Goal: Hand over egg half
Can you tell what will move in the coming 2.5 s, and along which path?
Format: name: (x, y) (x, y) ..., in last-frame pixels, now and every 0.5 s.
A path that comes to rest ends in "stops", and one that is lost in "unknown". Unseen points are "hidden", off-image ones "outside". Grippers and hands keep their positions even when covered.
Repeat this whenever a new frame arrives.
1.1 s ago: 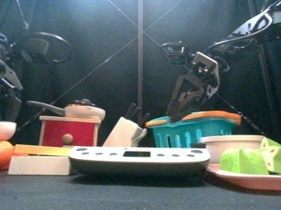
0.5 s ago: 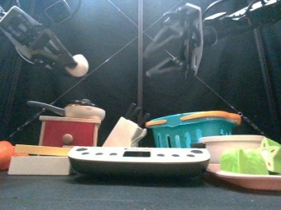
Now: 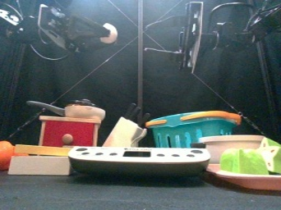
white egg half: (108, 33) (125, 41) (133, 44) (135, 42) (135, 40) (136, 39)
robot's left gripper: (100, 31) (116, 39) (123, 40) (123, 37) stops
robot's right gripper: (157, 37) (151, 40) (149, 46) (151, 34) (147, 38) (144, 38)

